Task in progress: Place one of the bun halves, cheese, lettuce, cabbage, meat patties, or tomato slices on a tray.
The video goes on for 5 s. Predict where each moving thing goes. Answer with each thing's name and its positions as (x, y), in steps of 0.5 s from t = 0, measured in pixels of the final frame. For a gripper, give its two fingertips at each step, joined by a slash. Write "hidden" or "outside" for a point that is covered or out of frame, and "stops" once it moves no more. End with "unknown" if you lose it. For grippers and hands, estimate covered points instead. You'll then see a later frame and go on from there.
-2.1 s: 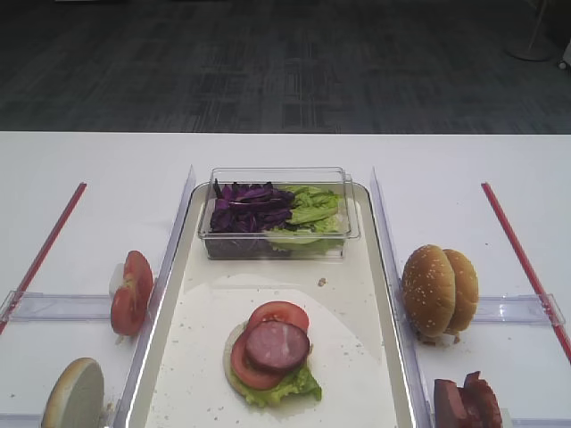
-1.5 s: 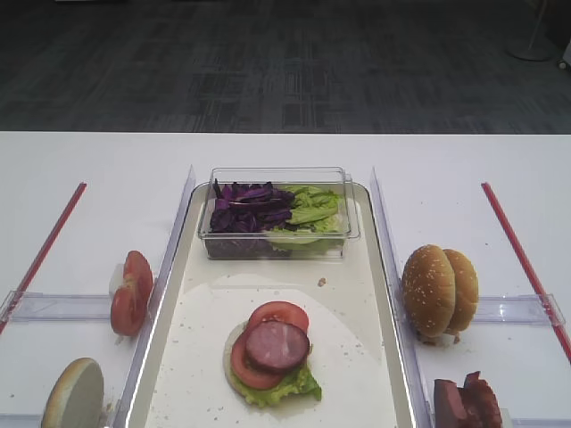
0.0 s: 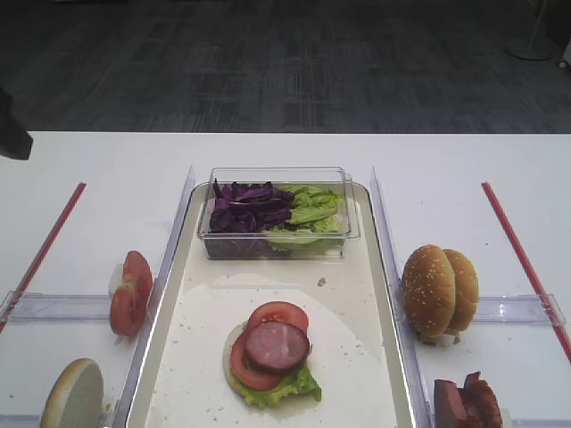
robot's left gripper: outside/(7, 152) (30, 134)/(77, 132) (67, 164)/(108, 162) (77, 195)/(117, 193) (83, 195)/(122, 193) (127, 200)/(165, 202) (172, 192)/(208, 197) (208, 179)/(244, 187) (227, 183)/(263, 192) (237, 187)/(270, 195) (241, 205)/(273, 212)

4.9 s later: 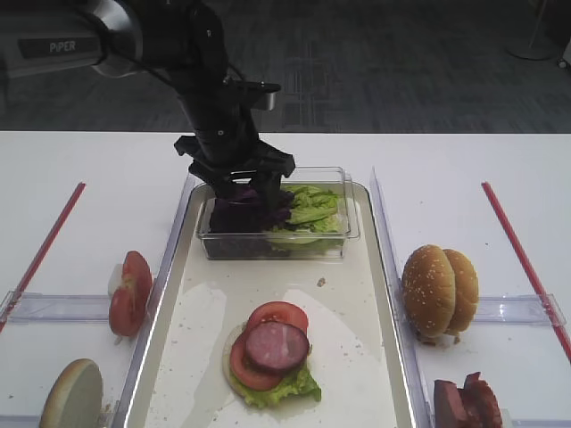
purple cabbage strips: (252, 203) (252, 203) (252, 203) (252, 204) (252, 206) (253, 206) (253, 204) (253, 203) (255, 191) (257, 179) (257, 175)
robot's left gripper: (240, 202)/(272, 209) (245, 210)/(276, 216) (245, 209)/(277, 216) (246, 214)/(275, 221) (247, 214)/(265, 219) (250, 214)/(259, 217) (254, 214)/(257, 215) (253, 213)/(255, 214) (260, 181)/(262, 182) (262, 174)/(264, 175) (262, 172)/(264, 172)

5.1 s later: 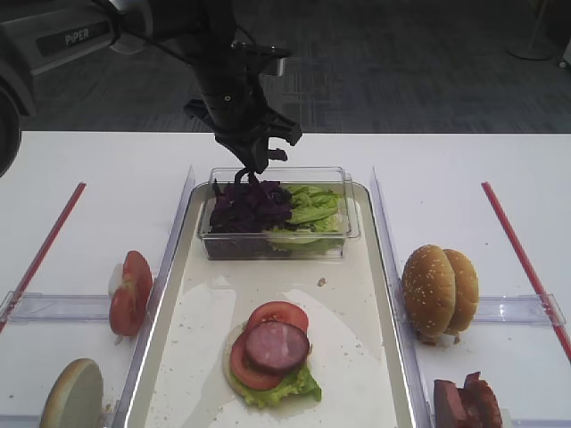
purple cabbage strips: (257, 175) (261, 158) (267, 153) (272, 170) (270, 209) (266, 259) (264, 323) (262, 343) (259, 350) (262, 348) (260, 338)
robot's left gripper: (262, 171)/(264, 172) (263, 149)/(265, 150) (277, 130)/(279, 130) (271, 159)/(274, 159) (291, 191)/(293, 192) (276, 246)/(278, 248) (273, 320)/(276, 322) (271, 318)/(273, 321) (268, 335)/(270, 337) (272, 339)/(274, 341) (266, 325)/(268, 327)

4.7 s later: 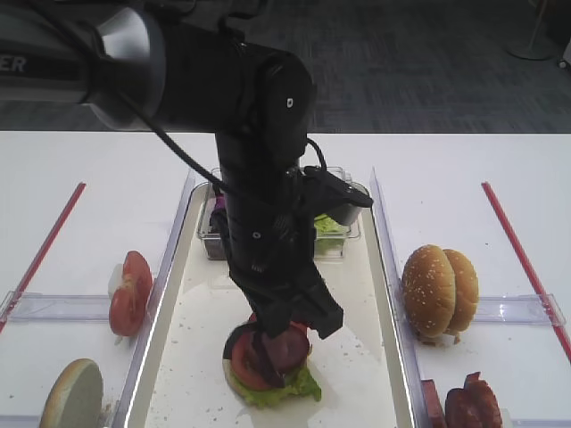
purple cabbage strips: (266, 345) (255, 334) (261, 344) (263, 352) (265, 356) (265, 357) (265, 361) (267, 366) stops
robot's left gripper: (277, 334)/(279, 336) (261, 324)/(264, 326) (270, 333)/(272, 335) (268, 346)/(270, 348) (272, 348)/(275, 351) (272, 348)/(275, 351) (272, 344)/(280, 350) (268, 340)/(288, 357) (277, 316)/(299, 335) stops

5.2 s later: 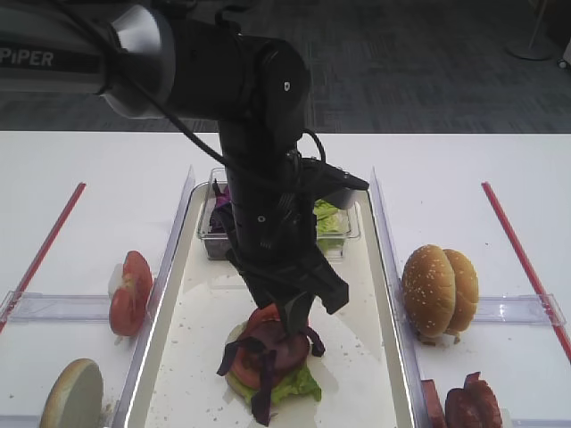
robot's left gripper: (274, 314)/(296, 333) (288, 291)/(313, 309) (293, 283)/(318, 301) (273, 267)/(301, 284) (201, 225)/(232, 240) (145, 206)/(178, 215) (100, 196)/(135, 202) (65, 192)/(102, 195) (62, 192)/(98, 194) (56, 175)/(94, 177) (29, 145)/(71, 147)

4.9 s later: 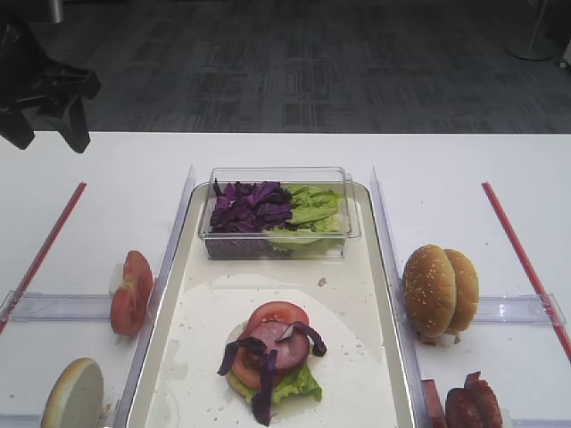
robot's left gripper: (35, 146)/(76, 148) outside/(34, 158) outside outside outside stops

